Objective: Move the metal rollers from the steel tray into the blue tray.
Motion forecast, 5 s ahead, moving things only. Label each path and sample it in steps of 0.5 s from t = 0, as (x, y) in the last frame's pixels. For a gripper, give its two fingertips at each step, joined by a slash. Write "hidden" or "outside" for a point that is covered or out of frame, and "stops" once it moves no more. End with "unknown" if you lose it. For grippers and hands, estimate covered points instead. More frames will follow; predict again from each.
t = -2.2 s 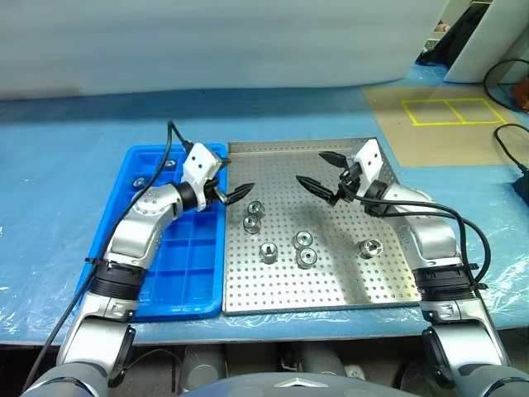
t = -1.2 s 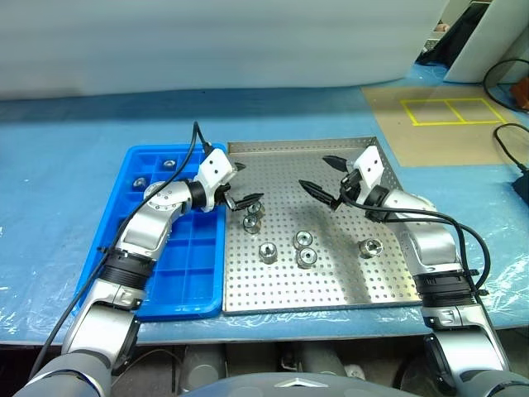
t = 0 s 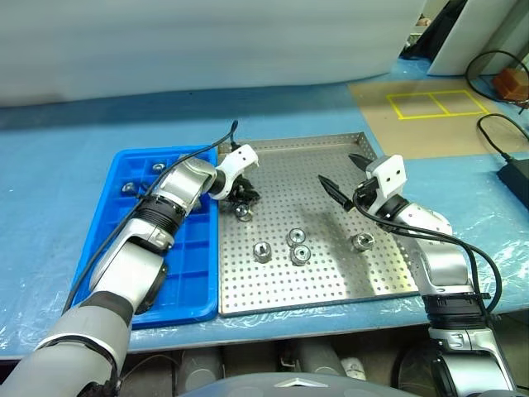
metal roller: (245, 197) (250, 155) (258, 132) (261, 134) (265, 136) (277, 131) (298, 124) (289, 124) (282, 123) (281, 127) (285, 132)
metal roller: (244, 213) (258, 169) (269, 143) (274, 145) (278, 147) (293, 136) (317, 111) (309, 109) (301, 108) (299, 113) (303, 121)
left gripper: (248, 190)/(260, 198) (254, 145)/(265, 148) (261, 120)/(272, 120) (266, 123)/(277, 122) (272, 125)/(282, 124) (265, 117)/(275, 116) (234, 102)/(242, 99) (262, 117)/(271, 119) (280, 129)/(288, 130) (281, 139)/(287, 139) (266, 139)/(270, 137)
right gripper: (348, 155)/(318, 175) (323, 157)/(296, 173) (292, 156)/(268, 164) (288, 151)/(269, 158) (284, 145)/(271, 152) (294, 132)/(284, 135) (315, 110)/(309, 105) (305, 109)/(300, 103) (297, 108)/(292, 102) (295, 113)/(290, 107) (299, 120)/(294, 115)

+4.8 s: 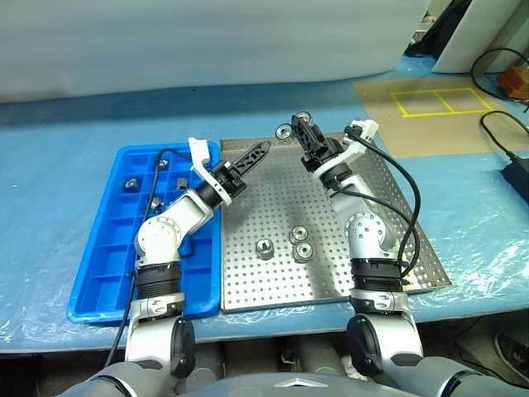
metal roller: (285, 133) (285, 131) (274, 131) (269, 139) (269, 131) (207, 121) (156, 145) (130, 185) (137, 212) (138, 215) (140, 217)
metal roller: (303, 122) (303, 119) (292, 117) (286, 126) (283, 117) (365, 93) (277, 134) (237, 168) (234, 190) (225, 202) (217, 214)
metal roller: (264, 249) (264, 248) (264, 248) (264, 248) (263, 247) (263, 247) (267, 247) (272, 246) stops
metal roller: (298, 235) (298, 234) (298, 234) (298, 234) (298, 234) (297, 233) (301, 234) (306, 235) stops
metal roller: (303, 252) (302, 251) (302, 251) (303, 251) (302, 251) (301, 251) (305, 251) (310, 252) stops
left gripper: (266, 144)/(270, 141) (266, 132)/(270, 130) (273, 132)/(275, 128) (272, 132)/(274, 127) (270, 127)/(273, 122) (208, 114)/(206, 108) (158, 139)/(163, 137) (128, 179)/(140, 179) (135, 202)/(152, 204) (149, 177)/(170, 184) (163, 153)/(188, 164)
right gripper: (299, 121)/(294, 116) (299, 118)/(294, 113) (288, 117)/(283, 112) (282, 126)/(277, 121) (283, 116)/(279, 110) (365, 84)/(374, 80) (274, 126)/(273, 130) (236, 160)/(228, 168) (234, 180)/(226, 191) (236, 180)/(224, 199) (237, 180)/(222, 207)

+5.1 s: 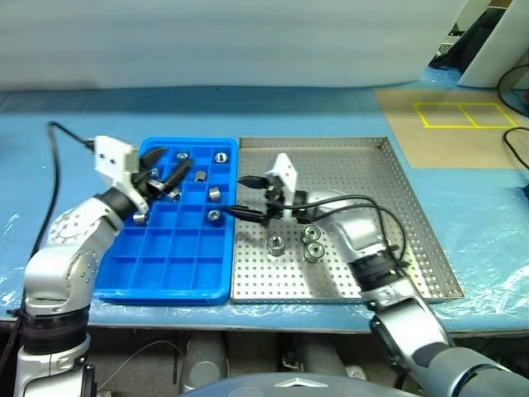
metal roller: (141, 218) hidden (121, 231) (118, 233) (122, 229) hidden hidden (127, 225) stops
metal roller: (215, 217) hidden hidden hidden (203, 220) stops
metal roller: (276, 246) (270, 246) (262, 246) (260, 246) (263, 245) stops
metal roller: (311, 235) (304, 233) (295, 231) (286, 211) (275, 170) (255, 170) (253, 166) (250, 164) (250, 161) (217, 143) (176, 120)
metal roller: (314, 251) (307, 249) (300, 247) (291, 227) (281, 185) (264, 184) (262, 180) (259, 178) (258, 177) (262, 160) (266, 140)
left gripper: (166, 148)/(192, 160) (234, 184)/(248, 207) (273, 214)/(280, 241) (271, 201)/(277, 220) (263, 169)/(270, 172) (260, 154)/(264, 149) (251, 152)/(255, 147) (258, 155)/(263, 149) (253, 156)/(256, 149) (218, 135)/(220, 128) (175, 111)/(174, 103)
right gripper: (237, 179)/(222, 208) (285, 206)/(269, 230) (306, 229)/(290, 251) (295, 215)/(281, 232) (283, 175)/(269, 190) (265, 173)/(253, 189) (263, 169)/(251, 186) (259, 168)/(247, 183) (258, 166)/(246, 182) (263, 151)/(249, 164) (268, 132)/(253, 142)

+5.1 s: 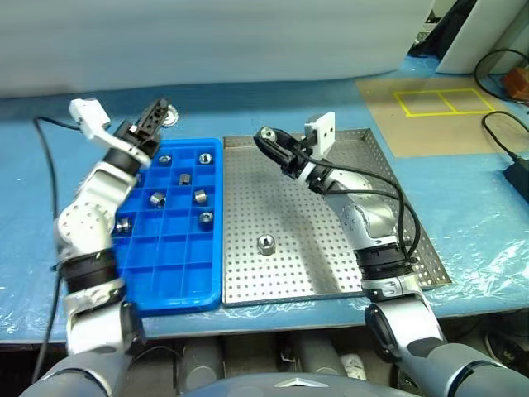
metal roller: (124, 225) (137, 218) (150, 211) (160, 206) (160, 206) (161, 206) (162, 206) (162, 206) (162, 206) hidden hidden
metal roller: (206, 220) (216, 216) (227, 214) (236, 212) (236, 211) (236, 211) (236, 211) (235, 210) (228, 205) (222, 200) (236, 130)
metal roller: (266, 245) (274, 245) (284, 246) (291, 246) (291, 246) (291, 246) (291, 246) (291, 246) (290, 245) (283, 244) (274, 242)
metal roller: (168, 116) (144, 162) (126, 206) (133, 251) (137, 252) (140, 254) (141, 254) (141, 254) (139, 255) (132, 261) hidden
metal roller: (267, 136) (252, 147) (238, 155) (230, 160) (228, 188) (226, 210) (226, 208) (231, 209) (245, 205) (240, 200) (250, 140)
left gripper: (166, 106)/(164, 98) (141, 150)/(150, 147) (124, 193)/(138, 192) (107, 227)/(134, 227) (109, 208)/(141, 212) (113, 192)/(148, 200) (124, 189)/(158, 199) (139, 186)/(169, 197) (155, 176)/(184, 186) (164, 168)/(191, 176) (177, 154)/(197, 152)
right gripper: (269, 128)/(254, 137) (253, 139)/(239, 151) (238, 146)/(226, 159) (229, 151)/(217, 165) (228, 179)/(219, 196) (226, 200)/(220, 220) (227, 199)/(221, 218) (232, 200)/(226, 217) (247, 198)/(238, 213) (242, 192)/(232, 209) (250, 131)/(237, 145)

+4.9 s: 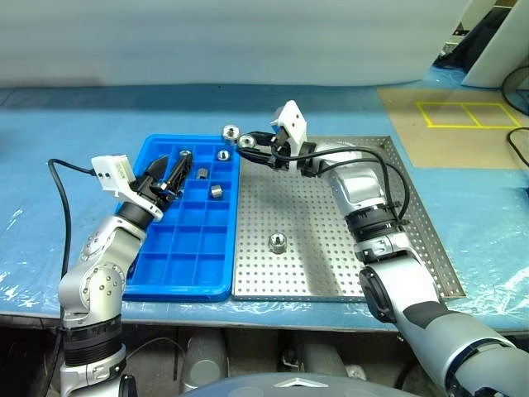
metal roller: (231, 134) (232, 131) (227, 132) (223, 131) (195, 126) (148, 123) (126, 130) (140, 160) (166, 197) (185, 212) (191, 218)
metal roller: (278, 243) (272, 243) (271, 243) (270, 243) (270, 243) (271, 244) (274, 243) (274, 243) (275, 243) (275, 243) (271, 231)
metal roller: (246, 143) (245, 142) (240, 146) (237, 145) (256, 117) (263, 127) (214, 226) (213, 238) stops
left gripper: (168, 156)/(190, 153) (198, 138)/(211, 134) (224, 119)/(229, 112) (230, 114)/(232, 106) (197, 111)/(201, 107) (149, 108)/(158, 108) (139, 117)/(149, 115) (153, 149)/(163, 150) (177, 189)/(188, 195) (186, 192)/(200, 201) (172, 174)/(193, 186)
right gripper: (246, 134)/(236, 150) (245, 134)/(234, 148) (240, 137)/(230, 153) (237, 136)/(226, 152) (256, 108)/(246, 119) (262, 117)/(255, 127) (211, 214)/(206, 237) (213, 210)/(207, 238) (223, 190)/(213, 222) (238, 191)/(226, 220) (251, 190)/(241, 216)

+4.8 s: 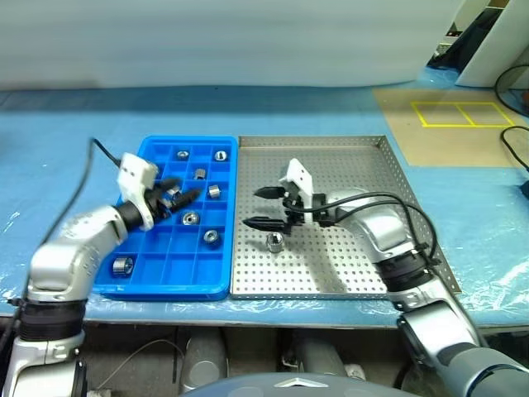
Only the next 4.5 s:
metal roller: hidden hidden (142, 213) (158, 205) (158, 205) hidden (117, 232) (105, 241) (101, 244) (115, 232)
metal roller: (191, 218) (191, 218) (194, 218) (207, 212) (207, 211) hidden hidden hidden hidden hidden
metal roller: (275, 242) (264, 215) (245, 178) (200, 237) (195, 255) (188, 271) (172, 284) (161, 294) (157, 297) (168, 289)
metal roller: (122, 266) (121, 267) (123, 266) (137, 254) (137, 254) hidden (99, 287) (91, 300) (87, 304) hidden
metal roller: (212, 237) (211, 238) (212, 238) hidden (225, 234) (216, 237) (197, 245) (185, 251) (181, 254) (193, 247)
metal roller: hidden hidden hidden (393, 254) (393, 253) (380, 247) (360, 233) (351, 213) (338, 190) (334, 165)
left gripper: (181, 179)/(201, 191) (159, 166)/(180, 177) (132, 156)/(158, 167) (93, 172)/(125, 179) (132, 171)/(160, 182) (212, 174)/(232, 189) (265, 183)/(279, 202) (276, 185)/(287, 205) (259, 183)/(272, 202) (246, 185)/(261, 203)
right gripper: (254, 193)/(242, 221) (247, 187)/(239, 208) (228, 166)/(224, 183) (182, 231)/(185, 251) (184, 221)/(182, 251) (265, 199)/(253, 226) (346, 219)/(325, 239) (355, 218)/(333, 227) (343, 193)/(330, 199) (336, 163)/(317, 170)

